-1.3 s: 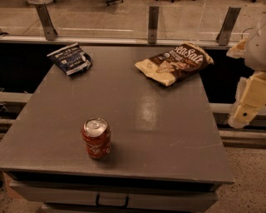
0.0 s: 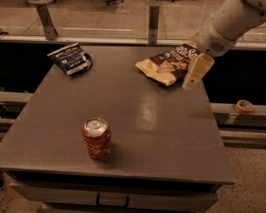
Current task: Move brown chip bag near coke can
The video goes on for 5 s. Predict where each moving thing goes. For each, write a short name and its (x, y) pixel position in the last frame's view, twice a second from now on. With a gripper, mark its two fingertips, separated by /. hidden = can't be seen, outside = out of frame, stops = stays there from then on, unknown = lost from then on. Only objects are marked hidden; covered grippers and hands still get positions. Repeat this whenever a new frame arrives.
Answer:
brown chip bag: (175, 64) (175, 64) (175, 64) (176, 63) (176, 64) (173, 64) (169, 67) (164, 70) (163, 78) (163, 89) (163, 100)
robot gripper: (185, 88)/(187, 41) (174, 87)/(179, 49) (170, 81)/(174, 55) (169, 74)/(171, 61) (167, 71)/(169, 65) (163, 69)/(163, 63) (159, 69)/(159, 64) (156, 70)/(155, 65) (158, 78)/(155, 73) (160, 94)/(157, 89) (162, 110)/(158, 105)

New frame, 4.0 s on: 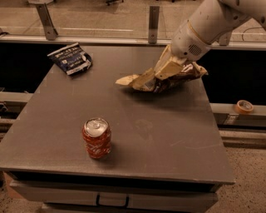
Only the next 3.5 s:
brown chip bag: (163, 78) (163, 89) (163, 100) (163, 111) (162, 122) (161, 124) stops
robot gripper: (158, 78)/(155, 73) (160, 94)/(157, 89) (162, 110)/(158, 105) (162, 125)/(158, 119) (155, 139)/(152, 131) (153, 152)/(146, 133) (164, 150)/(150, 110) (175, 144)/(156, 87)

